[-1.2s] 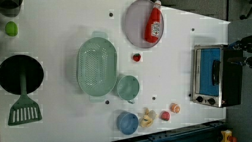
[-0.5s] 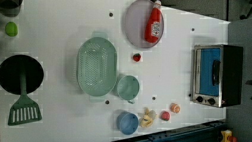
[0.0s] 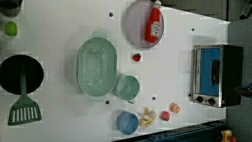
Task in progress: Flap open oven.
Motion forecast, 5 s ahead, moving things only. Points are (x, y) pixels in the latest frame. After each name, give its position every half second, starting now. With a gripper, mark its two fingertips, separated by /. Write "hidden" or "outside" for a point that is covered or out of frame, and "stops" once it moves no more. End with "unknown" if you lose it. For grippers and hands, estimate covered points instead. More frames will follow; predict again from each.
blue oven door with black handle: (209, 72) (209, 72) (209, 72) (209, 72) (209, 72) (209, 72) (207, 72) (204, 72) (200, 72) (196, 72) (192, 71)
robot gripper: (236, 92)/(235, 89) (232, 86)/(231, 84) (227, 80)/(227, 78) (224, 77)/(224, 75) (221, 77)/(221, 75) (218, 76)/(218, 75) (212, 75)/(212, 73) (204, 74)/(204, 72) (196, 74)/(196, 72) (189, 74)/(189, 72) (182, 74)/(182, 72)

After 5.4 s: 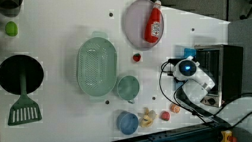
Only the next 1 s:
robot gripper: (177, 74)/(177, 72) (197, 65)/(196, 62) (228, 74)/(227, 71)

